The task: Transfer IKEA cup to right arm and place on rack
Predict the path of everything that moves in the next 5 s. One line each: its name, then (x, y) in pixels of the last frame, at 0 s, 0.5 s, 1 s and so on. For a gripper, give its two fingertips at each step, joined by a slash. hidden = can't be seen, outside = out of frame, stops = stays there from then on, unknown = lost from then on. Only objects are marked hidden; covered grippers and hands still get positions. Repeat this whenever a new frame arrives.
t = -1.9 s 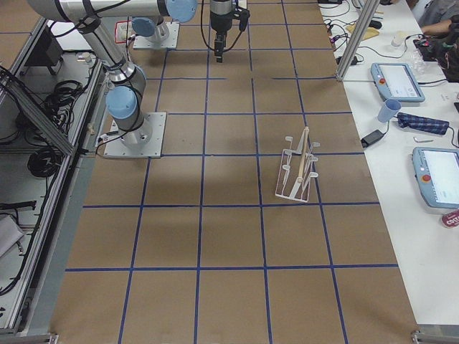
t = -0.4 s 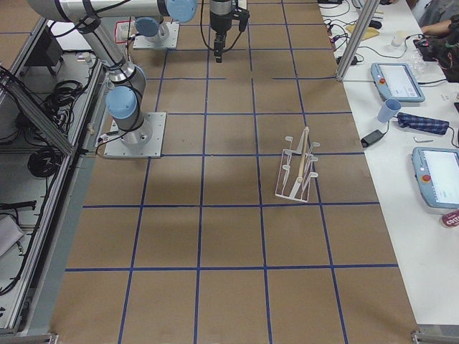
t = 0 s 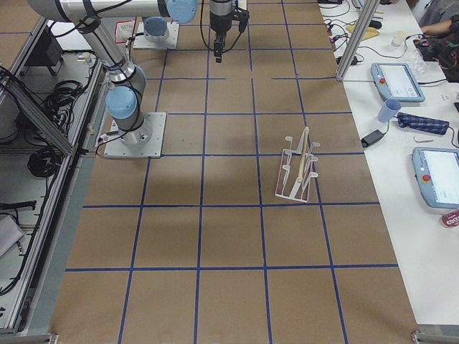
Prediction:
robot's right gripper: (223, 48)/(219, 62) (223, 48)/(219, 62) (226, 29)/(222, 47) (230, 6)/(228, 28) outside/(232, 20) outside/(234, 13) outside/(234, 9) outside/(234, 8) outside/(235, 4) outside/(235, 1) outside/(237, 4)

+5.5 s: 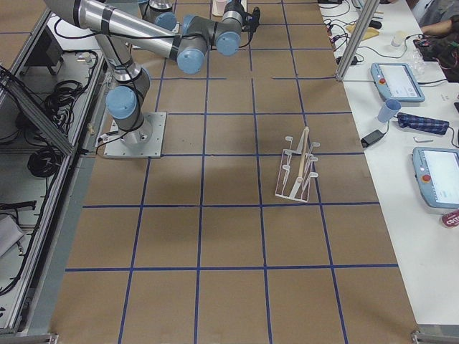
robot's left gripper: outside outside outside outside outside outside outside outside (250, 0)/outside (250, 1)/outside outside
robot's right gripper: outside/(237, 5) outside/(237, 5) outside/(237, 7) outside/(238, 9) outside/(238, 8) outside/(240, 8) outside/(243, 7) outside/(244, 4) outside/(244, 3) outside/(245, 2) outside

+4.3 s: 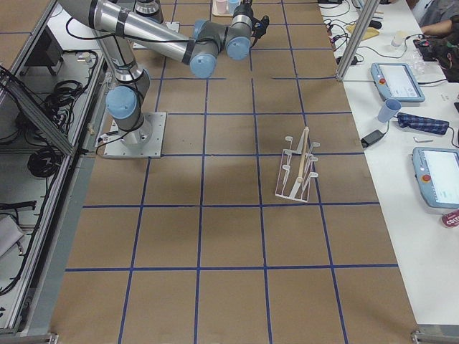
yellow cup: hidden hidden hidden (259, 7) (251, 40) (245, 72) (254, 87) (264, 102) (273, 117) (281, 128) (284, 130)
robot's left gripper: (250, 3)/outside outside outside outside outside outside outside outside outside outside outside
robot's right gripper: outside/(244, 2) outside outside/(256, 2) (261, 11)/(253, 25) (255, 36)/(248, 51) (248, 63)/(246, 77) (260, 78)/(262, 89) (271, 93)/(277, 104) (277, 110)/(283, 122) (280, 118)/(285, 130) (284, 120)/(290, 131)

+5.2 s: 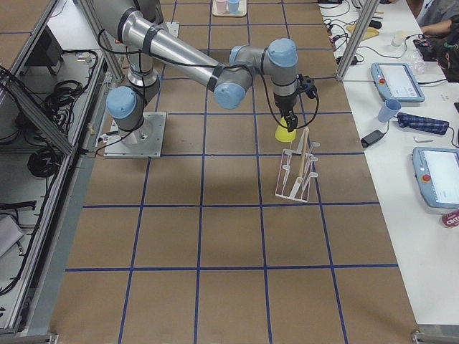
yellow cup: (285, 130) (286, 133) (286, 136) (287, 139) (289, 142) stops
robot's right gripper: (285, 120)/(291, 132) (287, 123)/(292, 135) (287, 126)/(292, 137) (286, 129)/(291, 141) (286, 131)/(292, 143) (285, 128)/(293, 145) (279, 117)/(286, 134) (261, 82)/(264, 99) (239, 51)/(240, 66) (220, 46)/(221, 60) (220, 50)/(220, 64)

